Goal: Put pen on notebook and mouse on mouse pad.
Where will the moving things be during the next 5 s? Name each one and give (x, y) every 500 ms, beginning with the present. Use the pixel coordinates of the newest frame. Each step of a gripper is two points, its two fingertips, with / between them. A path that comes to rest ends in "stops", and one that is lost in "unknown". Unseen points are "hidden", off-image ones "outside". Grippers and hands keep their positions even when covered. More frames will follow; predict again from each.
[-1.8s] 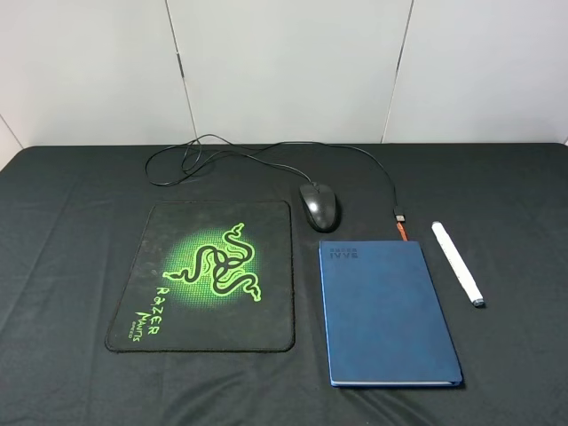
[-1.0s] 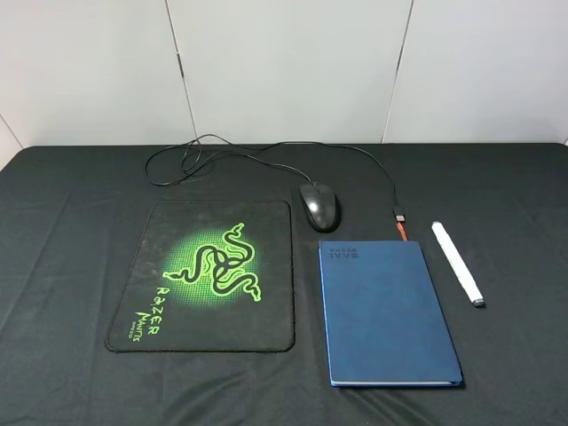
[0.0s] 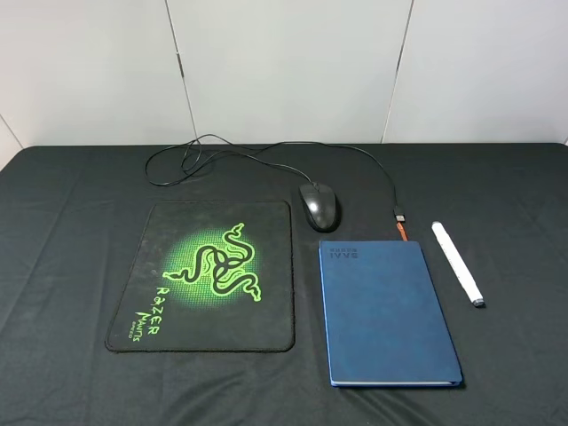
black robot gripper: outside outside outside outside (504, 247)/(552, 235) (458, 252)/(518, 241) (422, 257)/(491, 247) (417, 263)/(482, 249) (420, 269)/(483, 255) (424, 273)/(487, 261) (426, 274)/(488, 261)

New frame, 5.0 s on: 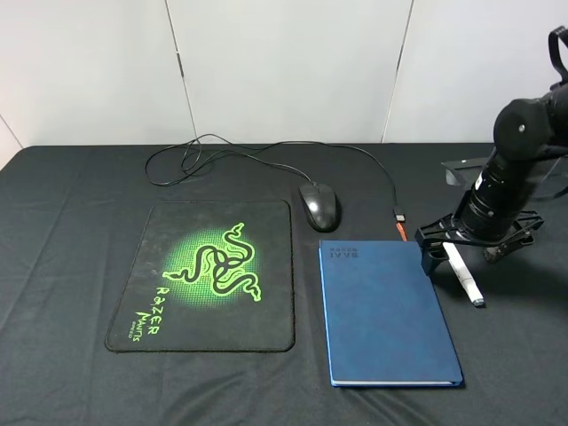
white pen: (458, 264) (458, 264) (458, 264) (458, 264) (458, 264) (458, 265) (467, 245) (468, 236) (442, 268) (425, 279) (408, 290)
black robot gripper: (427, 274)/(489, 261) (428, 270)/(489, 254) (428, 273)/(489, 257) (434, 273)/(492, 255) (441, 271)/(476, 260) (448, 271)/(467, 264) (459, 250)/(475, 244) (460, 242)/(478, 236) (433, 276)/(451, 269) (416, 288)/(435, 281) (399, 299)/(418, 293)

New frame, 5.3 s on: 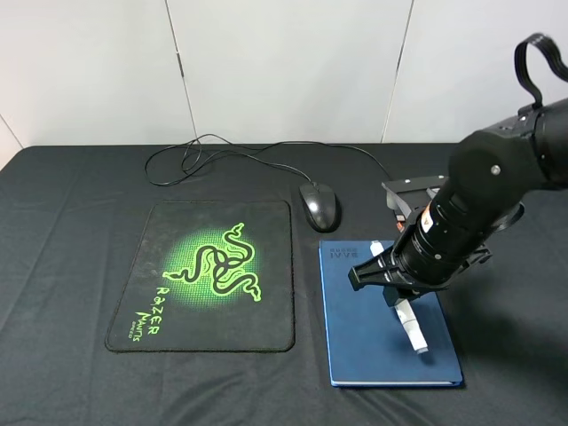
black robot gripper: (390, 305)/(409, 299) (379, 309)/(417, 300) (363, 312)/(431, 297) (368, 306)/(443, 290) (385, 290)/(465, 273) (399, 273)/(484, 256) (357, 225)/(438, 214) (317, 186)/(392, 179) (290, 174)/(353, 163) (285, 182)/(342, 167) (290, 197)/(344, 181)

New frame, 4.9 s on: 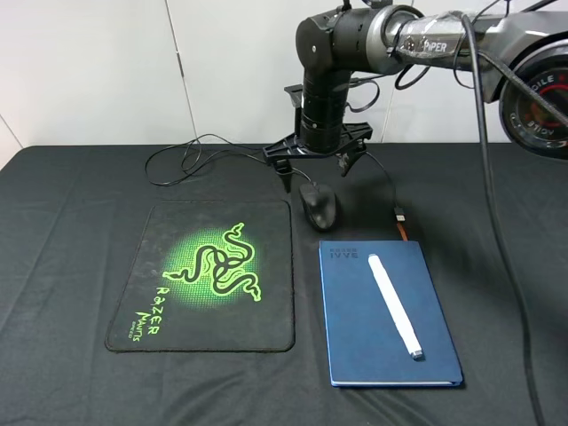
black wired mouse: (319, 207) (319, 207) (319, 207) (320, 205) (311, 206) (270, 215) (229, 225) (188, 254) (195, 261) (199, 267) (201, 271)
black robot gripper: (288, 193)/(343, 177) (295, 212)/(347, 194) (297, 219)/(344, 202) (301, 221)/(341, 206) (296, 222)/(328, 209) (253, 233)/(288, 217) (210, 243)/(247, 225) (169, 277)/(211, 256) (178, 286)/(216, 263) (176, 291)/(224, 256) (176, 295)/(228, 253)

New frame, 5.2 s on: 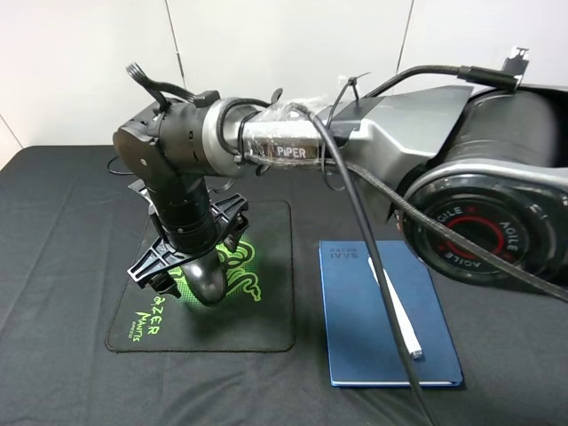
black robot gripper: (177, 296)/(230, 252) (164, 272)/(226, 226) (131, 216)/(215, 171) (173, 206)/(269, 149) outside outside outside outside outside outside outside

